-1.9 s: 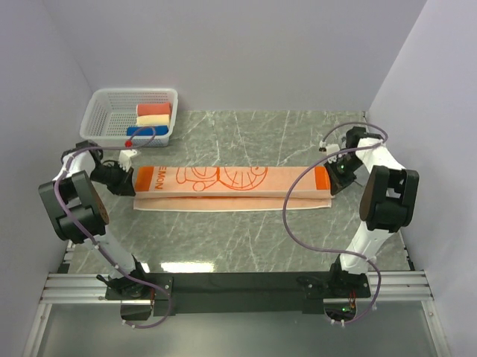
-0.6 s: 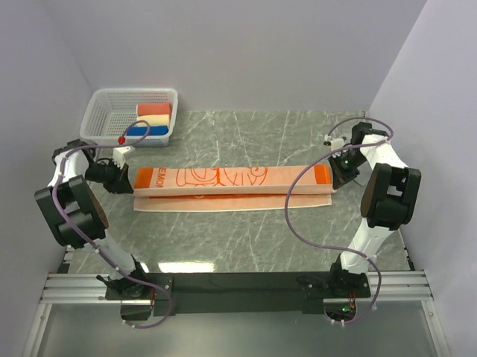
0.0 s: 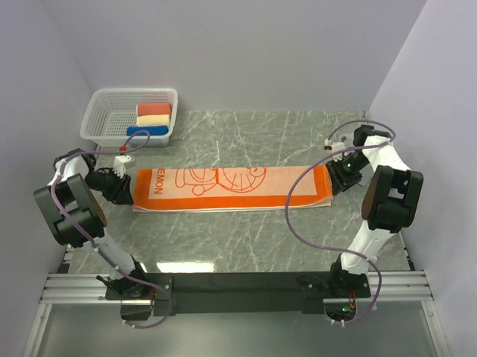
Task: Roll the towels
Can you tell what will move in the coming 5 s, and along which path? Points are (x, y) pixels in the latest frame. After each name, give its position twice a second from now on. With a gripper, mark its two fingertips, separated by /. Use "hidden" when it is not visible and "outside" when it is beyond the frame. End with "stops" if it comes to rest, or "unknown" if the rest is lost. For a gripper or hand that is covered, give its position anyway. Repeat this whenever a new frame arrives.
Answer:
orange printed towel: (233, 189) (233, 189) (233, 188) (234, 187) (235, 186) (235, 186) (235, 186) (235, 186) (235, 186) (245, 185) (252, 183)
robot's left gripper: (129, 198)/(134, 202) (138, 178)/(144, 181) (144, 176)/(146, 176) (137, 178)/(139, 177) (117, 147)/(139, 153) (112, 141)/(137, 146) (113, 140)/(138, 146) (114, 140)/(139, 145) (114, 139)/(139, 145) (113, 137)/(138, 143) (118, 144)/(141, 148)
robot's right gripper: (334, 194)/(341, 191) (319, 177)/(324, 176) (318, 174)/(318, 174) (320, 171)/(322, 171) (331, 159)/(340, 159) (326, 183)/(336, 184) (321, 189)/(330, 189) (327, 177)/(338, 177) (321, 183)/(330, 183) (333, 183)/(333, 183) (331, 164)/(331, 164)

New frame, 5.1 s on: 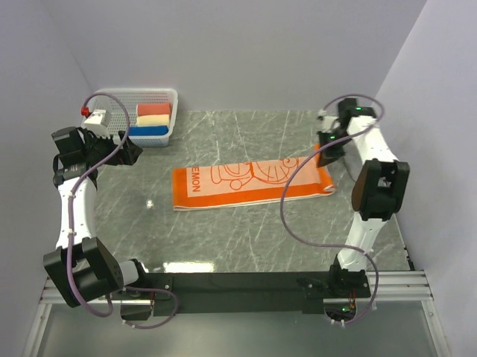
orange printed towel: (253, 182) (245, 183) (240, 183) (239, 183) (239, 183) (238, 185) (235, 188) (233, 188) (234, 186) (235, 181) (236, 181)
robot's left gripper: (119, 146)/(142, 149) (124, 154)/(146, 155) (127, 159)/(148, 160) (129, 159)/(151, 160) (161, 172)/(171, 174) (187, 188)/(187, 188) (192, 162)/(193, 162) (182, 161)/(190, 163) (183, 187)/(191, 187) (203, 149)/(209, 150) (195, 156)/(205, 161)
robot's right gripper: (319, 166)/(319, 166) (266, 175)/(266, 175) (258, 171)/(258, 171) (255, 175)/(255, 175) (255, 168)/(263, 167) (290, 175)/(291, 175) (270, 207)/(274, 206) (281, 186)/(290, 184) (284, 200)/(291, 198) (262, 219)/(268, 218) (263, 200)/(269, 198)

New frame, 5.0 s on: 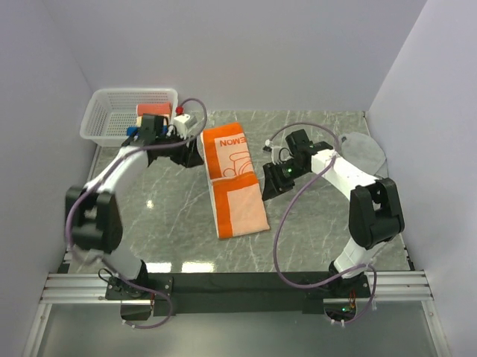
orange printed towel: (236, 181) (236, 181) (236, 181) (234, 188) (233, 191) (233, 185) (232, 183) (232, 181) stops
robot's left gripper: (195, 157)/(204, 163) (220, 214)/(223, 227) (230, 226)/(231, 240) (229, 240)/(229, 241) (233, 242)/(233, 242) (227, 211)/(227, 211) (221, 196)/(221, 196) (220, 194)/(221, 195) (214, 189)/(217, 193) (205, 178)/(210, 195) (223, 207)/(222, 225)
robot's right gripper: (262, 199)/(268, 197) (248, 200)/(252, 200) (247, 203)/(251, 204) (250, 203)/(253, 202) (243, 206)/(246, 205) (244, 205)/(249, 203) (255, 171)/(262, 169) (246, 185)/(252, 185) (242, 199)/(248, 200) stops

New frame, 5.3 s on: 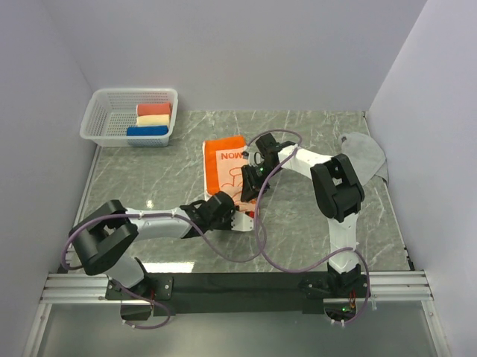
orange printed towel: (230, 178) (230, 178) (229, 178) (229, 179) (227, 185) (225, 190) stops
robot's left gripper: (225, 211)/(225, 218) (222, 215)/(222, 215) (223, 213)/(223, 214) (222, 213)/(222, 213) (218, 213)/(218, 213) (208, 215)/(209, 216) (181, 189)/(186, 199) (208, 218)/(206, 240) (216, 223)/(215, 229) (215, 224)/(215, 224) (218, 221)/(218, 222)
robot's right gripper: (241, 201)/(245, 201) (261, 180)/(269, 180) (267, 203)/(275, 189) (239, 220)/(242, 203) (236, 210)/(236, 210) (231, 222)/(231, 222) (234, 228)/(234, 228) (232, 227)/(232, 227) (233, 228)/(233, 228) (243, 194)/(246, 194) (279, 184)/(283, 181)

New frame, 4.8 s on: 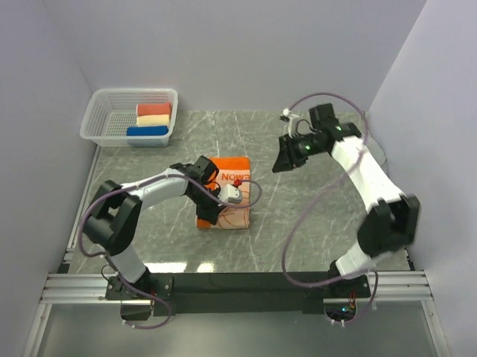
robot's left gripper: (216, 223)/(216, 223) (218, 220)/(218, 220) (218, 219)/(218, 219) (217, 216)/(217, 216) (205, 197)/(207, 198) (178, 180)/(183, 188) (202, 204)/(201, 225) (212, 201)/(210, 219) (217, 209)/(217, 210) (220, 212)/(220, 213) (221, 211)/(221, 211)
robot's right gripper: (272, 171)/(276, 169) (264, 209)/(269, 199) (231, 223)/(232, 208) (231, 213)/(231, 213) (227, 211)/(227, 211) (227, 211)/(227, 211) (228, 211)/(228, 211) (228, 212)/(228, 212) (234, 204)/(236, 204) (282, 156)/(287, 154) (261, 190)/(267, 179)

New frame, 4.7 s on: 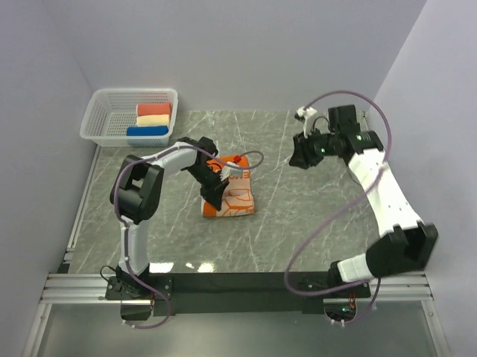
orange printed towel: (227, 187) (226, 190) (224, 191) (221, 191) (216, 191) (214, 193) (215, 198) (217, 206) stops
robot's left gripper: (220, 210)/(221, 211) (220, 213)/(220, 213) (218, 213)/(218, 214) (212, 210)/(213, 210) (196, 193)/(198, 195) (175, 186)/(180, 190) (181, 199)/(186, 224) (208, 213)/(205, 232) (210, 219)/(209, 220) (210, 212)/(210, 212) (211, 210)/(211, 210)
robot's right gripper: (289, 163)/(294, 159) (239, 206)/(243, 190) (232, 221)/(233, 203) (228, 210)/(228, 210) (221, 210)/(221, 209) (224, 213)/(224, 211) (220, 219)/(220, 218) (220, 225)/(221, 225) (227, 206)/(232, 205) (266, 166)/(272, 159) (234, 212)/(237, 192)

